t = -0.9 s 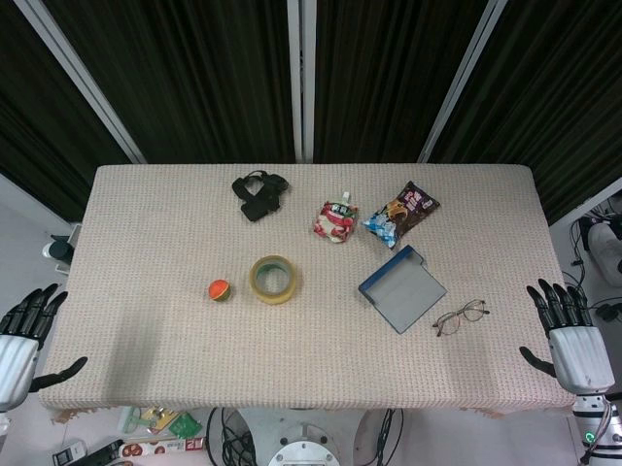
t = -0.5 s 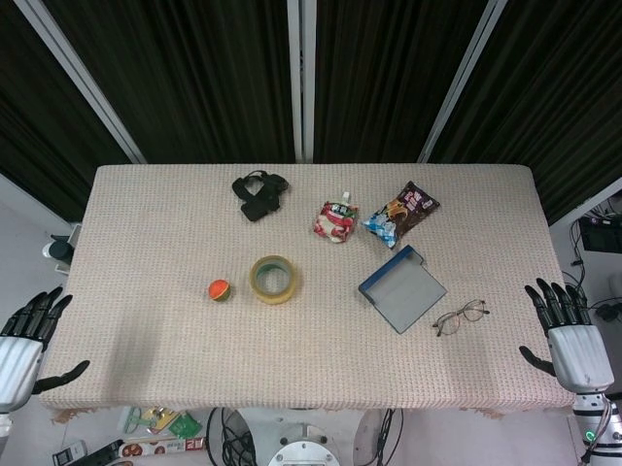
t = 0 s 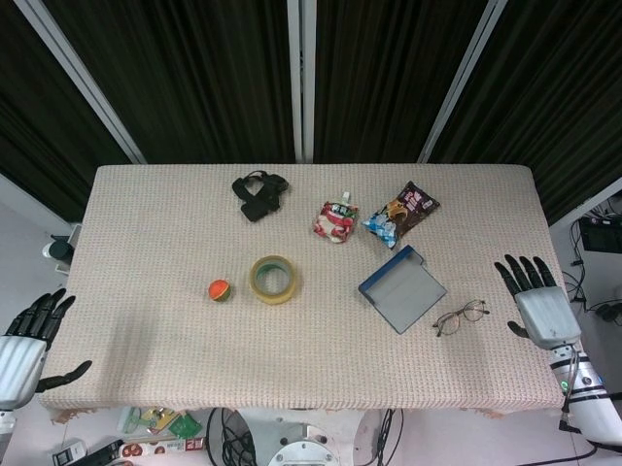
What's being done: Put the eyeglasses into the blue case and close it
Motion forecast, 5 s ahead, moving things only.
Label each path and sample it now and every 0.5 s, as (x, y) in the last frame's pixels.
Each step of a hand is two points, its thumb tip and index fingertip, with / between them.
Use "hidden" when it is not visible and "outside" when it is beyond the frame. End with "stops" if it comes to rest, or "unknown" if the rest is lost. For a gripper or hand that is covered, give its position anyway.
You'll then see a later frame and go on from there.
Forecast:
wire-frame eyeglasses: (461, 317) (461, 317) (461, 317) (459, 317) (459, 315) (455, 311) (424, 299) (398, 289) (393, 286) stops
left robot hand: (90, 362)/(74, 297) (87, 363)/(70, 298) (87, 364)/(69, 299) (87, 363)/(70, 298) (87, 364)/(71, 299) (86, 365)/(69, 300) (82, 365)/(66, 300) stops
right robot hand: (509, 323)/(496, 263) (477, 318)/(457, 273) (461, 317)/(445, 284) (457, 313)/(446, 291) (457, 309)/(448, 295) (454, 306)/(446, 293) (424, 294)/(417, 282) (400, 283)/(394, 272) (396, 279)/(389, 268) (396, 278)/(383, 258) (415, 292)/(395, 262)

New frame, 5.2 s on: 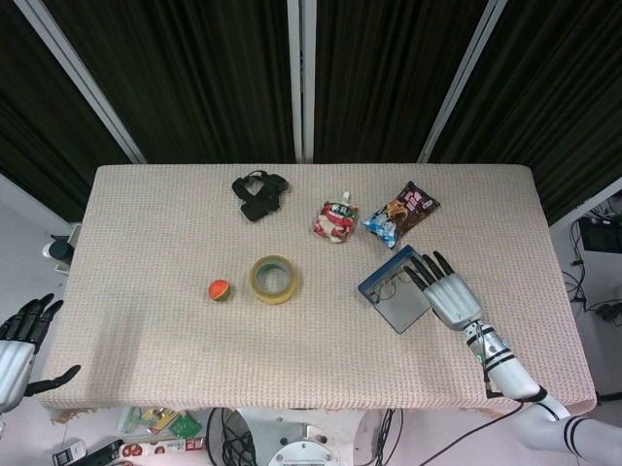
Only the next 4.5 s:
wire-frame eyeglasses: (393, 283) (390, 282) (382, 275) (375, 270) (387, 281) (394, 292) (393, 298) (379, 298) hidden hidden
blue glasses case: (402, 288) (400, 287) (390, 280) (382, 273) (391, 281) (395, 290) (393, 297) (378, 295) (368, 294) (368, 294)
right robot hand: (429, 302)/(404, 267) (428, 309)/(401, 270) (414, 301)/(391, 266) (403, 294)/(390, 270) (414, 294)/(409, 282) (420, 295)/(415, 284) (416, 294)/(411, 282) (398, 287)/(394, 277) (384, 282)/(382, 268) (380, 282)/(368, 245)

